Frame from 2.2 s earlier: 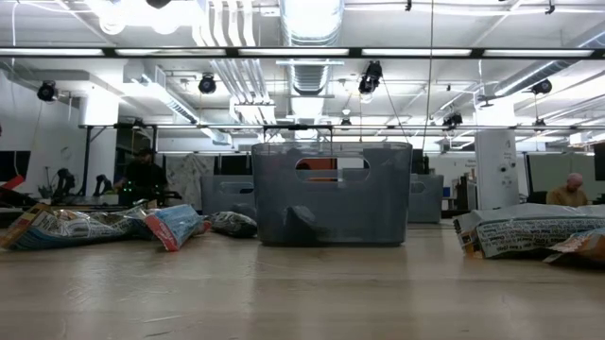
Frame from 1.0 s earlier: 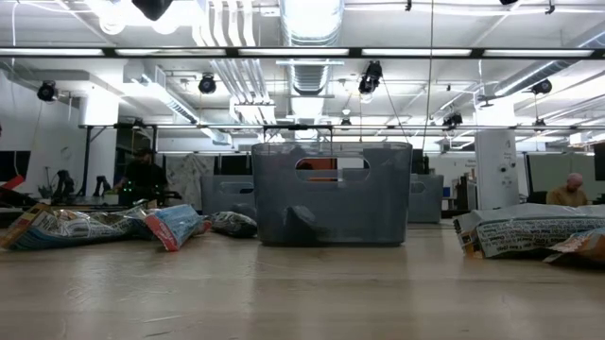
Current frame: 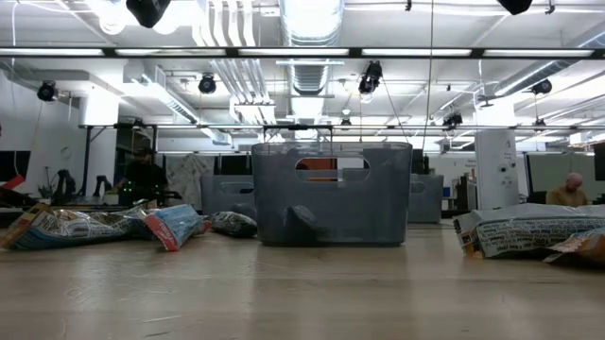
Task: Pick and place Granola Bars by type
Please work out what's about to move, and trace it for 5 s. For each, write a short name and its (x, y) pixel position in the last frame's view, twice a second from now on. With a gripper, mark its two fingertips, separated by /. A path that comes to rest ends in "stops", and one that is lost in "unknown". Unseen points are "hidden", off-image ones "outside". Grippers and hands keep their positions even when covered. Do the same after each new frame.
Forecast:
robot's left gripper: outside outside outside outside outside outside (203, 11)/outside (185, 33)/(186, 10) (163, 62)/(172, 43) (148, 97)/(171, 88) (132, 138)/(157, 140)

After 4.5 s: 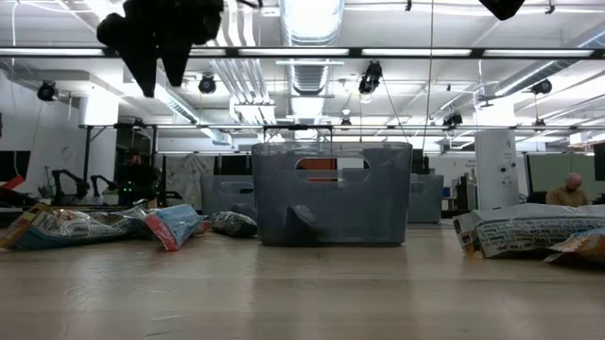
robot's left gripper: (148, 97)/(171, 88) (132, 138)/(157, 140) (106, 177)/(133, 180) (93, 208)/(120, 213) (97, 222)/(128, 226) (96, 230)/(129, 234) (96, 232)/(129, 235) (97, 234)/(130, 238) (91, 239)/(123, 243) (91, 239)/(115, 241) (94, 240)/(106, 241)

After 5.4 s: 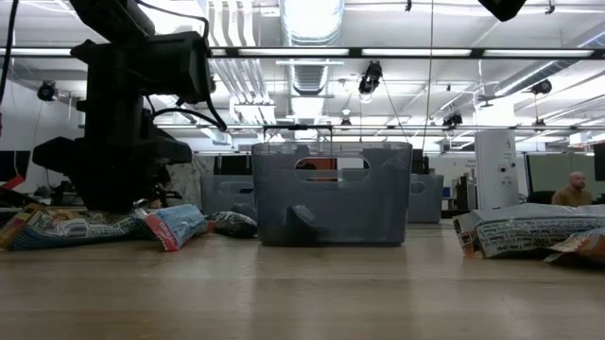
blue and orange wrapped granola bar: (96, 219) (104, 188) (148, 138) (240, 77) (281, 65) (322, 53) (354, 79) (368, 95) (377, 119) (382, 141) (386, 155)
robot's left gripper: (98, 239)/(104, 240) (129, 190)/(135, 189) (162, 151)/(169, 147) (261, 72)/(264, 65) (285, 45)/(288, 38) (327, 56)/(330, 50) (355, 79)/(357, 74) (365, 94)/(367, 89) (373, 117)/(375, 112) (375, 141)/(378, 136) (373, 151)/(376, 147)

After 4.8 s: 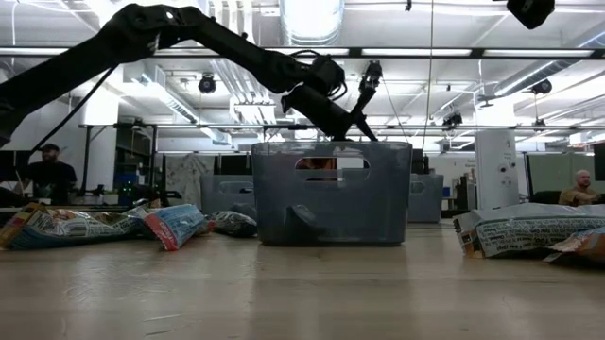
robot's left gripper: (374, 150)/(377, 146) (375, 150)/(378, 146) (373, 163)/(382, 153) (373, 163)/(383, 151) (385, 148)/(393, 134) (375, 106)/(375, 105) (328, 68)/(328, 68) (283, 61)/(283, 61) (255, 23)/(255, 23) outside (223, 1)/(223, 1)
robot's right gripper: outside outside outside outside outside outside (486, 1)/(486, 1) outside/(478, 0) outside (451, 2)/(451, 2) outside

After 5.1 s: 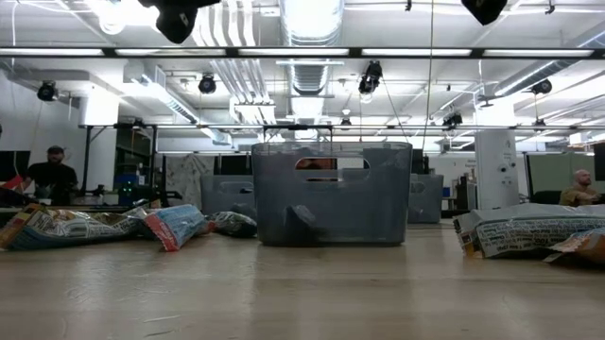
robot's left gripper: outside outside (209, 1)/(209, 1) (212, 6)/(212, 6) outside (217, 2)/outside outside outside (200, 43)/(201, 20) (201, 51)/(199, 32) (202, 84)/(187, 79)

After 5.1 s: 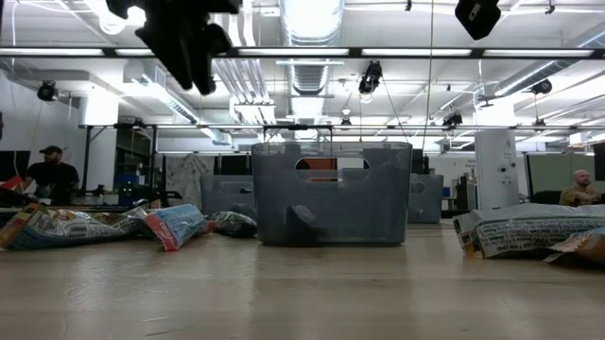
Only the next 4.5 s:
robot's left gripper: (202, 94)/(187, 90) (191, 122)/(203, 118) (185, 118)/(203, 113) (188, 112)/(190, 110) (195, 56)/(195, 56) (177, 57)/(177, 57) (174, 67)/(174, 67) stops
robot's right gripper: outside outside outside outside outside outside (508, 8)/(506, 16) (508, 38)/(497, 75) (506, 59)/(495, 98) (547, 96)/(520, 135)

